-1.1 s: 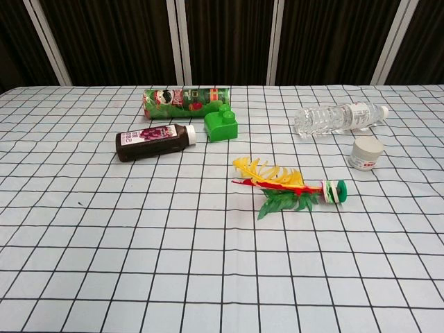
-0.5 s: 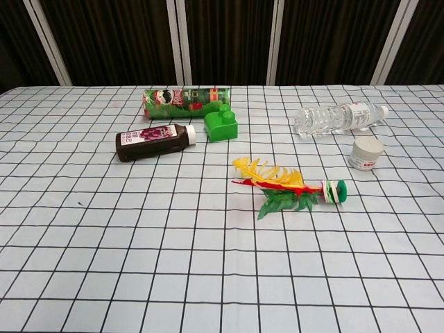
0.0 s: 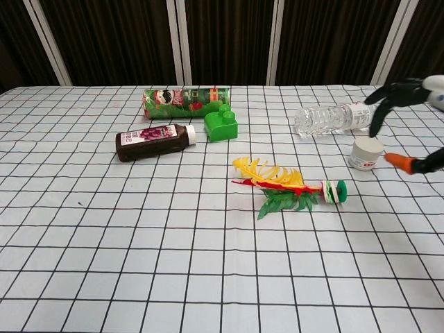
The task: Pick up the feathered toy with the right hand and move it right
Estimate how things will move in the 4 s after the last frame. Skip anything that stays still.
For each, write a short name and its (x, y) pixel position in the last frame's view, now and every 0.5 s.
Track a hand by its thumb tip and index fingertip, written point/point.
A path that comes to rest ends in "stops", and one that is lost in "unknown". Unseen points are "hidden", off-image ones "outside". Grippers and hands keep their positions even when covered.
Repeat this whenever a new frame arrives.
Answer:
colorful feathered shuttlecock toy: (290, 188) (290, 188) (290, 188) (289, 189) (291, 187) (312, 167) (369, 136) (412, 128) (411, 130)
right robot hand: (386, 157)/(372, 136) (277, 194)/(271, 178) (250, 197)/(247, 183) (241, 192)/(241, 184) (241, 179)/(244, 176) (286, 142)/(291, 138) (346, 105)/(352, 100) outside outside

